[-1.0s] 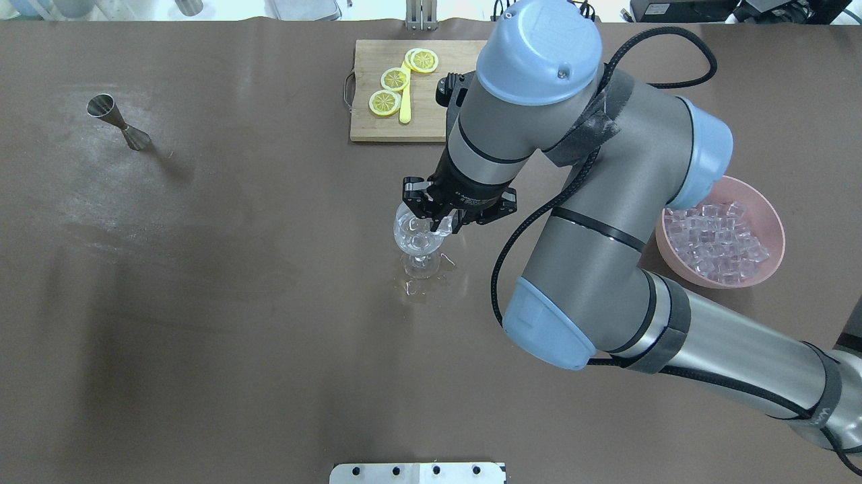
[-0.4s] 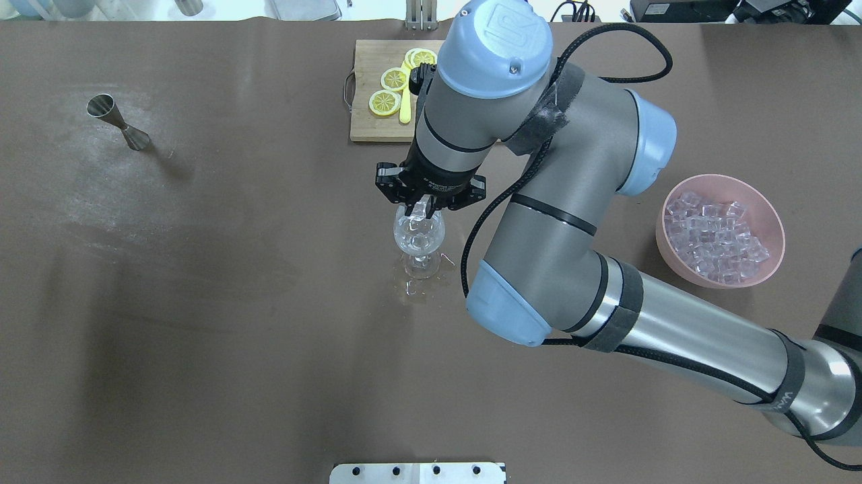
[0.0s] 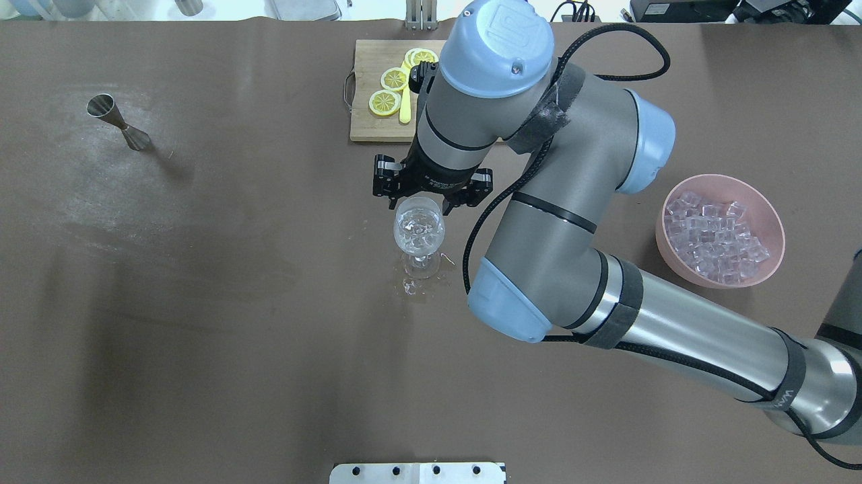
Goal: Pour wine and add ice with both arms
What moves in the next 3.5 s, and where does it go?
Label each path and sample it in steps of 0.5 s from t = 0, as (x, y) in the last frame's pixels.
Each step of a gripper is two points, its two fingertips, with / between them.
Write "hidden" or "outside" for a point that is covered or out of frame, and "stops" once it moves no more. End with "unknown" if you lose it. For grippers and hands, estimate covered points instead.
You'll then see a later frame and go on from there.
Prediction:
robot's right gripper: (397, 203)/(441, 208) (466, 174)/(527, 179) (629, 140)/(684, 133) (788, 150)/(842, 131) outside outside outside outside

